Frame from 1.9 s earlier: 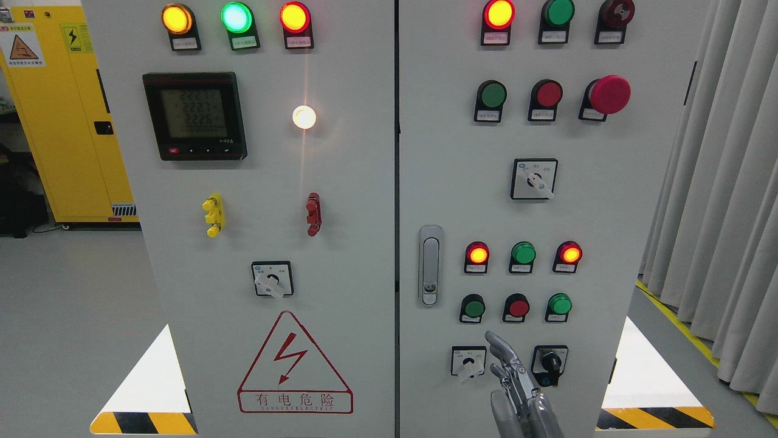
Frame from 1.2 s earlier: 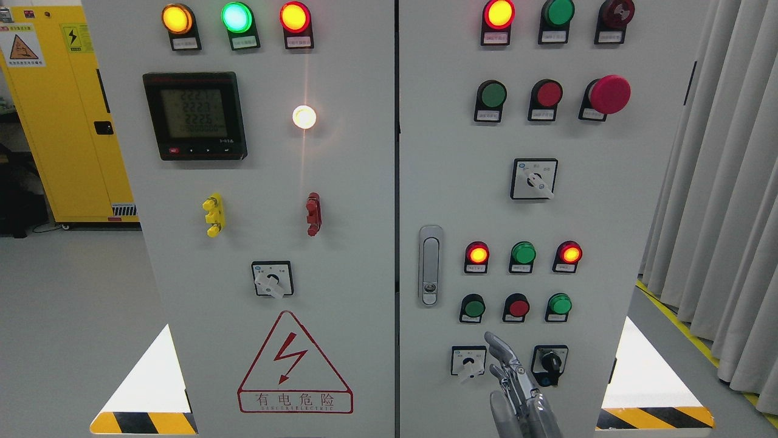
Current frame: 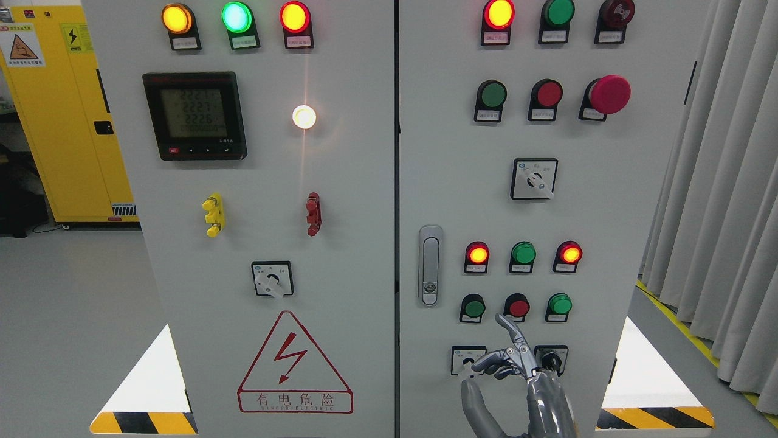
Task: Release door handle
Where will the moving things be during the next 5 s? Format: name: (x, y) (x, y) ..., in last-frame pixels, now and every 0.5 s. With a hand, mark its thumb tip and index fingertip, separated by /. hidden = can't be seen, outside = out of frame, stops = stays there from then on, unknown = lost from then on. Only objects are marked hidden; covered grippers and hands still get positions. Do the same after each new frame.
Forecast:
robot hand: (468, 382)/(498, 316) (452, 378)/(484, 305) (435, 376)/(462, 304) (422, 369)/(443, 298) (411, 362)/(431, 293) (411, 358)/(430, 290) stops

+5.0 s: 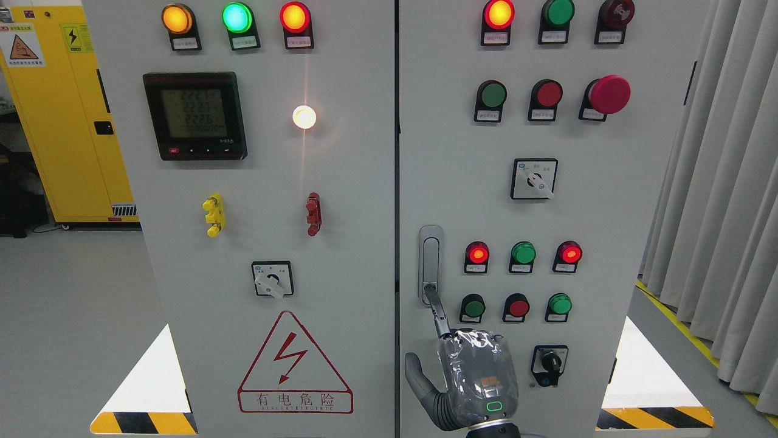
robot hand: (411, 354)/(429, 287) (410, 356)/(428, 290) (411, 360)/(429, 294) (411, 360)/(430, 295) (412, 359)/(431, 295) (417, 359)/(432, 309) (447, 339)/(458, 331) (438, 335)/(463, 354) (428, 317)/(468, 341) (417, 304)/(462, 326) (417, 296)/(460, 319)

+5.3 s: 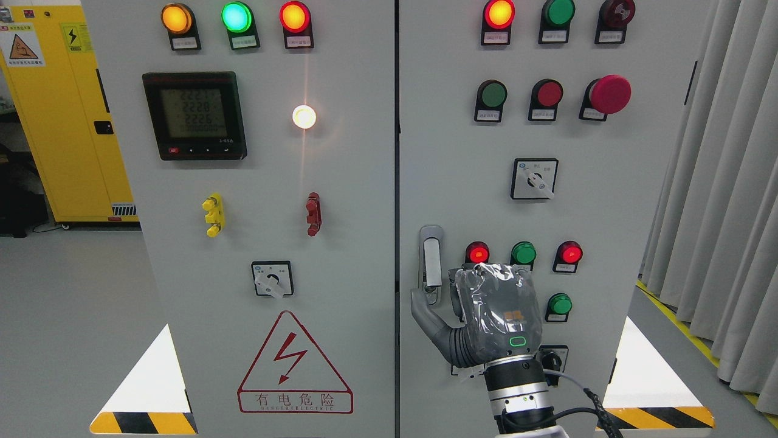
robot hand: (417, 291)/(458, 315) (418, 287)/(458, 312) (420, 284)/(457, 309) (420, 283)/(458, 307) (423, 280)/(459, 306) (426, 278)/(461, 305) (429, 276)/(463, 304) (433, 276)/(464, 303) (436, 275)/(467, 302) (439, 273)/(470, 301) (444, 270)/(474, 298)

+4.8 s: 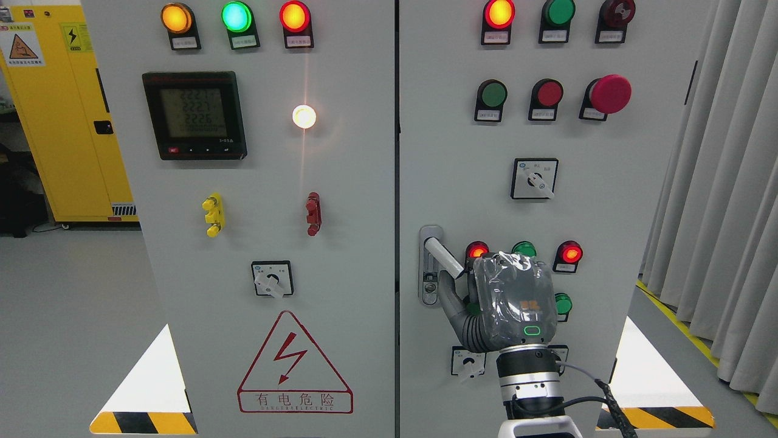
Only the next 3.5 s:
robot hand: (442, 271)/(473, 299) (447, 268)/(477, 297) (451, 265)/(480, 294) (455, 262)/(483, 291) (456, 260)/(484, 290) (466, 279)/(492, 307) (483, 296)/(501, 312) (505, 301)/(521, 278)

